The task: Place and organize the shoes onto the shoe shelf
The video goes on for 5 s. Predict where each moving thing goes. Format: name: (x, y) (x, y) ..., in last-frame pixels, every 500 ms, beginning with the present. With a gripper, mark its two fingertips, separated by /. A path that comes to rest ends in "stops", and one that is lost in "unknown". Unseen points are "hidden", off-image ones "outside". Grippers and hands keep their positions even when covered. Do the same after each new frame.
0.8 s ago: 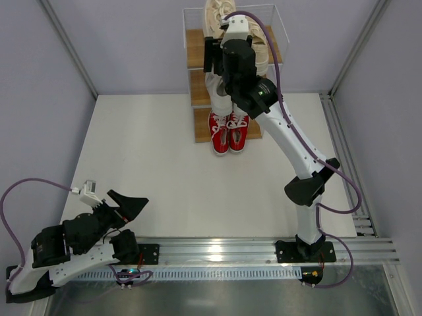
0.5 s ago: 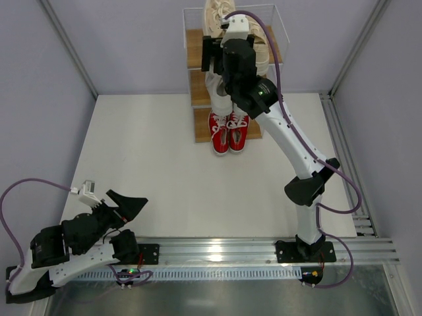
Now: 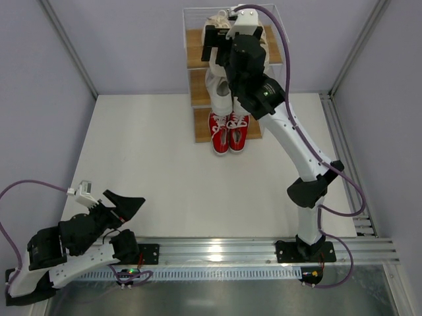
robot's left gripper: (130, 206)/(143, 198) (138, 187)/(153, 183) (197, 137)/(197, 137) (203, 96)/(203, 96) (204, 83)/(204, 83) (205, 75)/(205, 75) (206, 74)/(206, 74) (189, 97)/(189, 97) (166, 155)/(181, 154) (142, 177)/(160, 177) (131, 183)/(151, 183)
robot's right gripper: (206, 40)/(237, 40) (248, 33)/(285, 33) (313, 62)/(313, 62) (270, 82)/(271, 82) (282, 70)/(283, 70) (272, 69)/(272, 69) (259, 73)/(259, 73) (283, 97)/(283, 97) (254, 169)/(271, 162) (258, 185)/(274, 178) (267, 185)/(283, 182)

